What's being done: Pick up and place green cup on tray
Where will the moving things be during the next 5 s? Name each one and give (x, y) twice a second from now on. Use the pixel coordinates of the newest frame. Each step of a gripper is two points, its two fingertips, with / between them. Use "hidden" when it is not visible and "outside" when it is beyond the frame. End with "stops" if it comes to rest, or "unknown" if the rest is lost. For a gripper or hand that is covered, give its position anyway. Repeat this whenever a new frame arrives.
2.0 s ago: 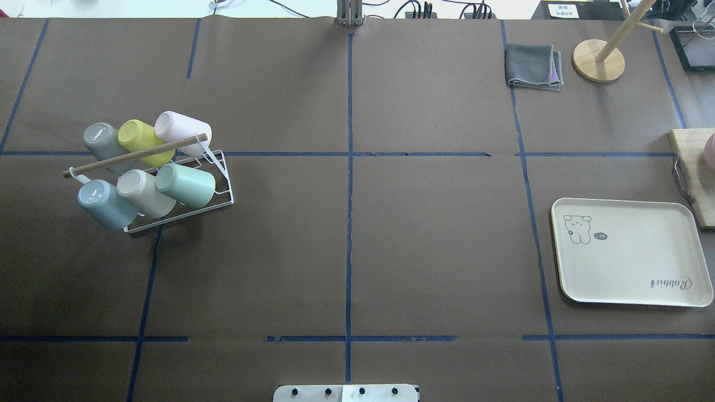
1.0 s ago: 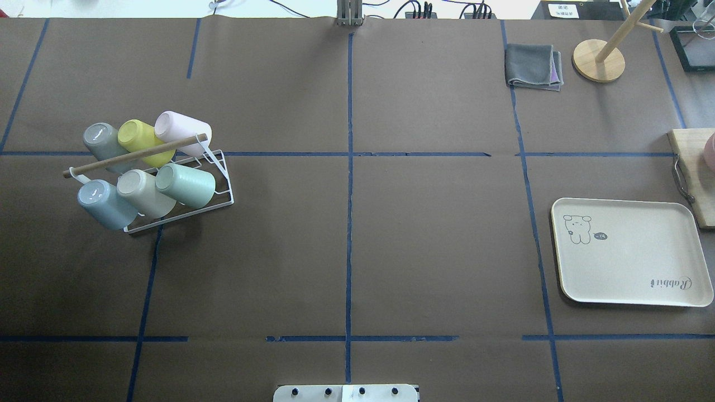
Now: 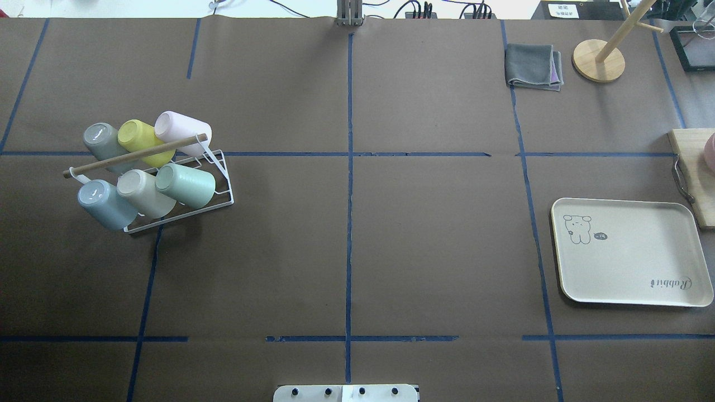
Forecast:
cream rabbit tray: (631, 252) (631, 252) (631, 252) (631, 252) (631, 252) (631, 252) (631, 252) (628, 250) (622, 245) (610, 211) (581, 183)
robot's right gripper: outside outside outside (698, 235)/outside (687, 244)/outside (679, 251)/outside (680, 253)/(711, 256) (692, 256)/(697, 257) (691, 253)/(694, 253) (699, 228)/(701, 228) (662, 179)/(664, 180)

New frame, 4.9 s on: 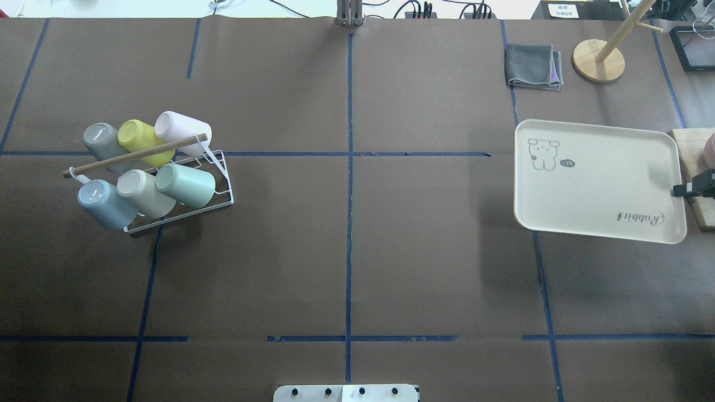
cream rabbit tray: (600, 180) (501, 196) (402, 212) (365, 221) (349, 227) (348, 232) stops
robot's left gripper: outside outside outside outside outside outside outside outside outside outside (14, 123)/(37, 186)
robot's right gripper: (674, 189)/(676, 190) (585, 163)/(586, 163) (476, 202)/(478, 203) (430, 229)/(432, 229) (423, 231)/(425, 231) (414, 231)/(429, 233) (418, 210)/(457, 217) (458, 184)/(500, 190) (511, 170)/(553, 170) (565, 155)/(606, 153) (591, 150)/(631, 148)

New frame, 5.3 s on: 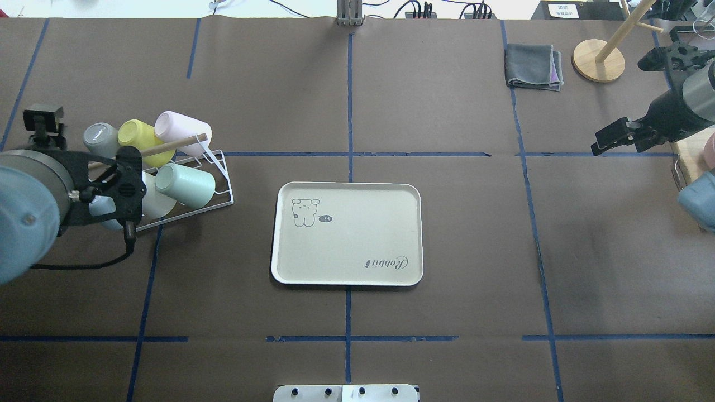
mint green cup: (185, 184) (185, 184) (185, 184) (185, 184) (185, 184) (184, 184) (183, 183) (180, 180) (178, 178) (174, 176) (173, 174)
robot's left gripper: (62, 131)/(62, 194) (147, 155)/(118, 203) (199, 179)/(161, 214) (216, 187)/(179, 218) (216, 184)/(180, 212) (209, 176)/(174, 204) (205, 171)/(170, 198) (202, 169)/(170, 194) (196, 168)/(170, 188) (188, 166)/(160, 185) (190, 165)/(160, 184)

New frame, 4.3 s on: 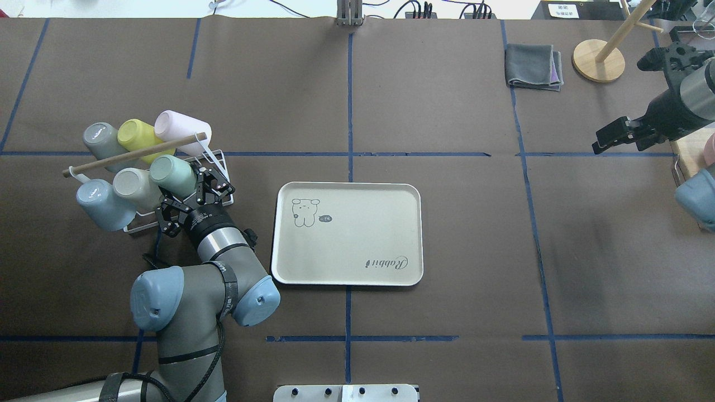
mint green cup: (174, 176) (173, 175) (172, 173) (166, 171) (156, 163) (150, 156) (167, 161) (215, 167) (286, 161) (329, 168) (333, 182)
robot's left gripper: (191, 166)/(163, 185) (188, 165)/(159, 184) (190, 164)/(160, 183) (186, 162)/(155, 181) (179, 157)/(147, 177) (165, 138)/(131, 162) (163, 130)/(144, 166) (217, 147)/(226, 188) (276, 147)/(301, 184) (315, 158)/(344, 186) (321, 175)/(349, 198)

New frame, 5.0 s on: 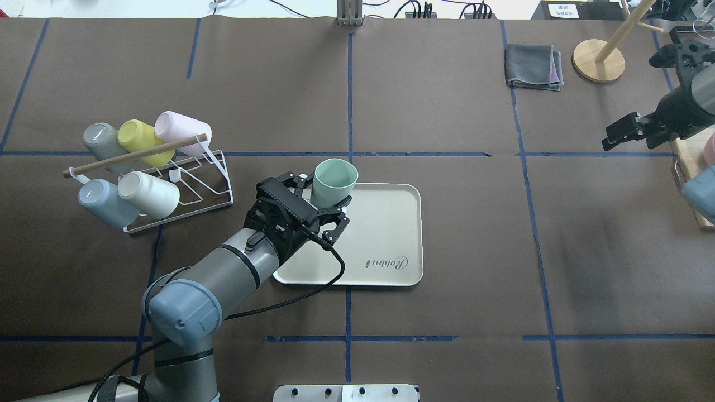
mint green cup: (333, 183) (334, 196) (336, 205) (341, 208) (346, 208) (347, 211) (342, 220) stops
robot's left gripper: (321, 176)/(348, 199) (317, 191)/(344, 210) (326, 199)/(352, 217) (331, 201)/(357, 219) (334, 201)/(359, 219) (331, 200)/(365, 223) (330, 200)/(365, 224) (333, 191)/(369, 218) (328, 169)/(368, 198) (318, 137)/(361, 167) (276, 95)/(320, 125)
robot's right gripper: (606, 146)/(646, 144) (606, 146)/(647, 145) (607, 146)/(647, 144) (618, 139)/(659, 138) (663, 124)/(703, 122) (680, 123)/outside (683, 123)/outside (685, 122)/outside (701, 125)/outside outside outside

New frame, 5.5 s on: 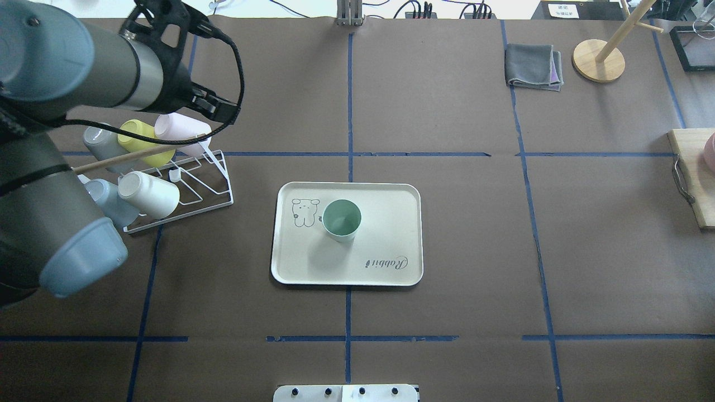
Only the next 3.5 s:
robot's left gripper: (181, 83)/(228, 109) (39, 64)/(89, 88) outside outside outside outside stops

